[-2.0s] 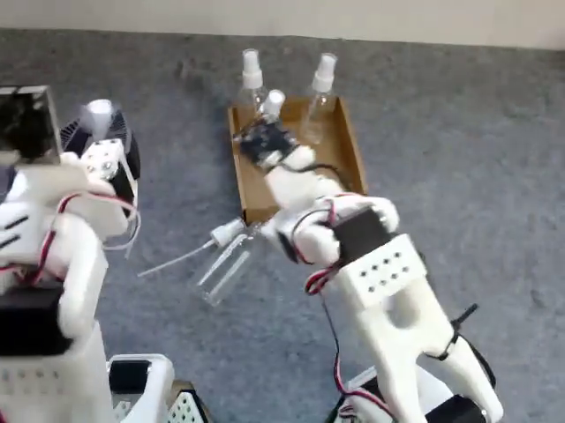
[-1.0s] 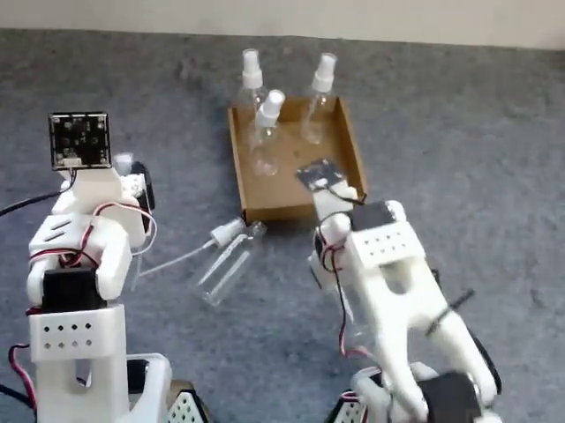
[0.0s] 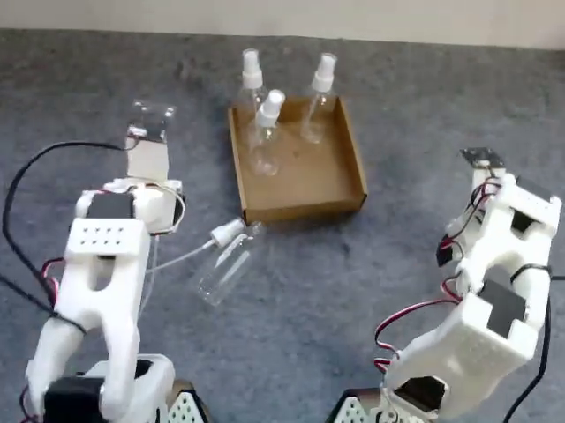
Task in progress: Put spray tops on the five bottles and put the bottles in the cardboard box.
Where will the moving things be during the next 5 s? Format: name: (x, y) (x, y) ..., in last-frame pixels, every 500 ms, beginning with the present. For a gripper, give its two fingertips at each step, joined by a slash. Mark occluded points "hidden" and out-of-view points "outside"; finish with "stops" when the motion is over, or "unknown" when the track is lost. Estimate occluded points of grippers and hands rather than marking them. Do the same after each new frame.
white spray top with tube: (154, 231) (161, 230) (163, 229) (152, 216) hidden hidden hidden hidden (95, 169) (119, 168) (171, 183)
left gripper: (148, 203)/(168, 203) (155, 206)/(174, 208) (157, 208)/(177, 210) (145, 191)/(167, 192) (137, 182)/(159, 183) (135, 186)/(156, 187) (133, 190)/(153, 192) (97, 163)/(124, 159) (65, 140)/(98, 130) (88, 142)/(119, 133) (144, 155)/(173, 146)
right gripper: (441, 263)/(466, 269) (445, 250)/(471, 256) (442, 244)/(471, 250) (409, 213)/(441, 214) (392, 202)/(425, 202) (399, 219)/(430, 220) (405, 236)/(436, 239) (328, 245)/(358, 234) (234, 258)/(263, 232) (216, 276)/(245, 249) (216, 277)/(247, 249)

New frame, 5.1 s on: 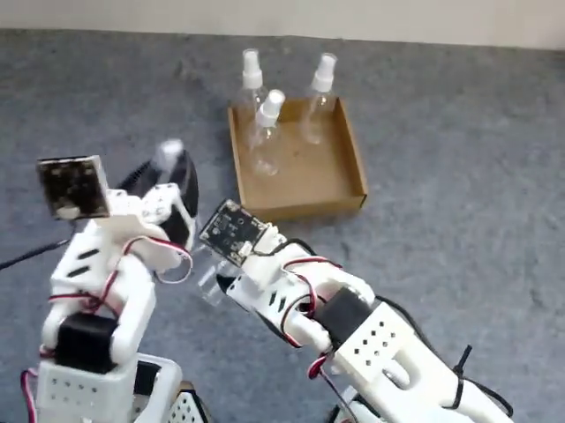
clear plastic bottle: (231, 264) (230, 225) (226, 224) (245, 216) (240, 234) (237, 244) (237, 244) (245, 242) (244, 200) (238, 164) (243, 177)
white spray top with tube: (182, 187) (210, 185) (207, 188) (224, 174) (224, 194) (222, 206) (222, 206) (227, 210) (232, 165) (234, 126) (247, 143)
left gripper: (155, 159)/(184, 150) (168, 186)/(193, 178) (167, 192)/(190, 186) (116, 180)/(146, 173) (151, 172)/(180, 168) (147, 154)/(176, 152) (168, 142)/(198, 141) (170, 160)/(197, 159) (175, 185)/(217, 189) (185, 207)/(240, 216) (188, 212)/(234, 222)
right gripper: (216, 277)/(247, 249) (208, 236)/(245, 211) (205, 231)/(242, 208) (218, 218)/(256, 194) (214, 234)/(250, 206) (212, 244)/(247, 213) (212, 245)/(247, 215) (218, 244)/(254, 214) (221, 204)/(258, 178) (219, 169)/(259, 147) (222, 174)/(263, 153)

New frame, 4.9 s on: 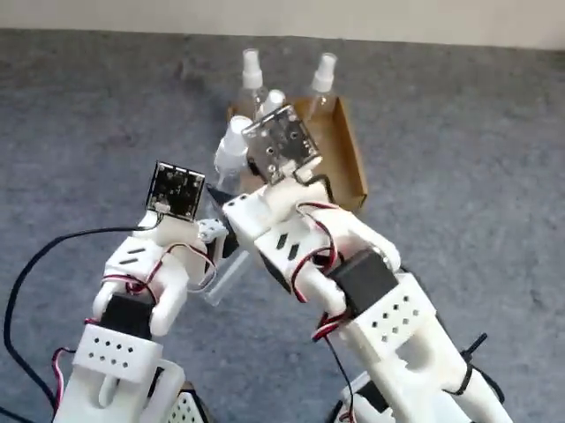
clear plastic bottle: (228, 187) (303, 136) (313, 135) (319, 145) (322, 147) (323, 148) stops
white spray top with tube: (232, 152) (309, 111) (319, 109) (326, 114) (329, 115) stops
left gripper: (194, 215)/(242, 227) (163, 200)/(202, 200) (159, 195)/(177, 193) (159, 195)/(172, 193) (159, 195)/(172, 193) (159, 195)/(172, 193) (158, 194)/(171, 192) (155, 193)/(168, 191) (152, 192)/(165, 190) (102, 185)/(117, 183) (45, 178)/(62, 176)
right gripper: (207, 184)/(248, 160) (284, 134)/(324, 123) (298, 129)/(333, 122) (306, 133)/(340, 128) (308, 133)/(344, 129) (307, 134)/(346, 129) (298, 146)/(339, 139) (276, 177)/(316, 164) (253, 208)/(293, 189) (230, 238)/(265, 232) (218, 262)/(248, 272)

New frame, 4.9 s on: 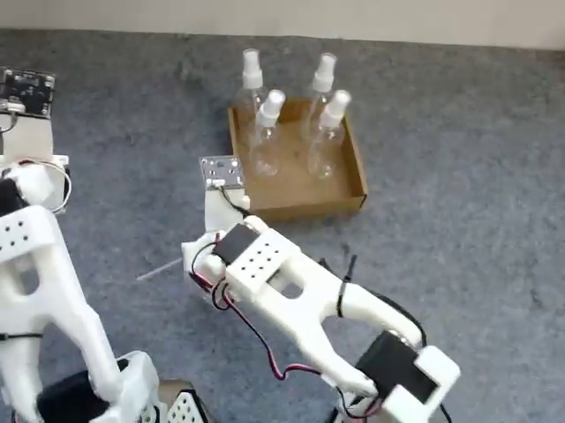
clear plastic bottle: hidden hidden hidden (428, 251) (438, 267) (438, 267) hidden hidden hidden hidden hidden
white spray top with tube: (210, 241) (210, 241) (210, 241) (210, 241) hidden (198, 236) (169, 223) (173, 227) (173, 231) (171, 235) (168, 238)
left gripper: (37, 176)/(55, 174) (75, 186)/(92, 187) (126, 200)/(143, 206) (196, 221)/(218, 234) (214, 227)/(234, 243) (203, 218)/(218, 228) (164, 197)/(184, 200) (168, 201)/(188, 203) (168, 203)/(188, 206) (164, 206)/(185, 209) (161, 209)/(181, 211)
right gripper: (210, 263)/(240, 275) (248, 261)/(278, 262) (311, 261)/(341, 257) (415, 276)/(444, 278) (425, 289)/(453, 289) (428, 282)/(456, 284) (435, 266)/(463, 271) (444, 250)/(470, 255) (449, 241)/(475, 246) (452, 237)/(478, 241) (454, 233)/(481, 236)

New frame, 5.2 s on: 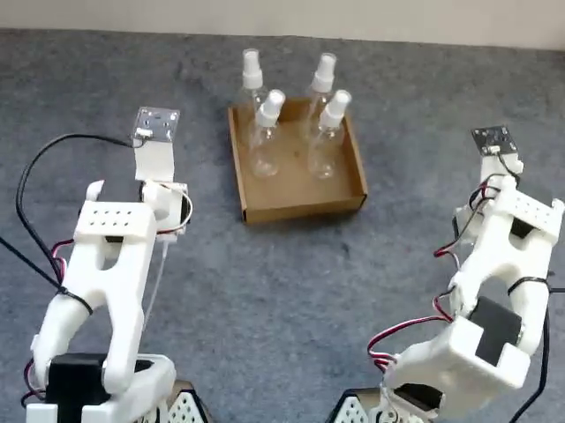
white spray top with tube: (167, 240) (167, 241) (168, 241) (168, 241) hidden hidden hidden hidden (137, 234) (178, 261) (184, 269)
left gripper: (160, 210)/(180, 212) (160, 211)/(180, 213) (161, 211)/(181, 214) (161, 211)/(181, 214) (159, 211)/(186, 215) (112, 205)/(138, 210) (89, 209)/(111, 217) (94, 212)/(114, 221) (132, 215)/(152, 221) (179, 234)/(202, 242) (183, 243)/(206, 250)
right gripper: (456, 231)/(482, 234) (451, 243)/(477, 247) (447, 255)/(472, 260) (447, 252)/(473, 258) (441, 236)/(471, 243) (439, 233)/(471, 239) (439, 233)/(471, 239) (443, 236)/(473, 242) (456, 250)/(481, 256) (457, 253)/(483, 258) (456, 256)/(482, 261)

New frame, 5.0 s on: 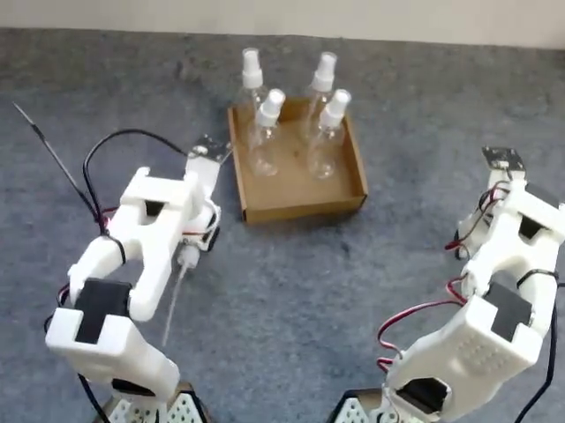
clear plastic bottle: hidden hidden hidden hidden hidden (252, 263) (249, 267) (247, 268) (245, 259) (244, 246) (251, 240)
white spray top with tube: (184, 269) (183, 269) (183, 269) (168, 235) (145, 194) (120, 172) (147, 179) (172, 192) (180, 210) (173, 208) (180, 201)
left gripper: (183, 243)/(206, 250) (183, 243)/(206, 251) (184, 243)/(206, 251) (162, 203)/(187, 206) (129, 159)/(159, 155) (85, 144)/(120, 134) (113, 154)/(144, 143) (144, 171)/(172, 159) (158, 189)/(182, 180) (157, 194)/(180, 186) (84, 176)/(118, 162)
right gripper: (456, 256)/(482, 261) (449, 252)/(475, 258) (441, 249)/(468, 255) (390, 241)/(420, 236) (317, 240)/(348, 223) (229, 271)/(258, 244) (226, 275)/(255, 247) (224, 277)/(254, 249) (215, 264)/(246, 237) (210, 252)/(244, 224) (218, 245)/(250, 217)

